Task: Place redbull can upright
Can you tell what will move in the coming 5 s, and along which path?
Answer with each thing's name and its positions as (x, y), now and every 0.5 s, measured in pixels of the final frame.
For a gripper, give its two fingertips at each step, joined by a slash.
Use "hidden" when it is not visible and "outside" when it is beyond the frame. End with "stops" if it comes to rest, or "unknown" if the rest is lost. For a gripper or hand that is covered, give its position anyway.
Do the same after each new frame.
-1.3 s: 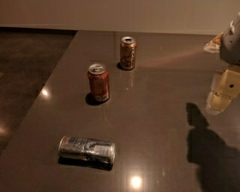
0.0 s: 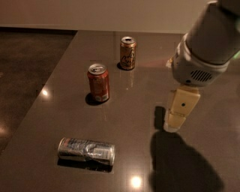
silver and blue Red Bull can: (86, 152) (87, 151) (87, 151) (87, 151) (87, 151) (87, 150) (87, 151) (87, 151) (88, 148) (93, 136) (101, 117)
robot gripper with yellow fingers: (170, 129)/(168, 65) (154, 141)/(152, 77) (137, 153)/(136, 89) (121, 164)/(121, 100) (106, 172)/(109, 110) (93, 177)/(98, 117) (84, 176)/(91, 119) (76, 175)/(83, 121) (74, 162)/(78, 138) (79, 148)/(82, 130) (87, 129)/(90, 110)

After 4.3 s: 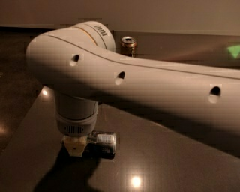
silver and blue Red Bull can: (90, 143) (98, 123) (109, 108) (121, 94) (130, 88) (139, 86) (147, 85) (149, 86) (151, 88) (151, 89) (151, 91)
robot gripper with yellow fingers: (76, 154)/(79, 136) (84, 135)/(87, 116) (95, 117)/(99, 98) (106, 100)/(111, 79) (117, 93)/(122, 72) (127, 90)/(132, 70) (137, 87)/(142, 68) (140, 89)/(144, 70) (143, 90)/(147, 72) (144, 91)/(148, 74) (145, 92)/(149, 75)

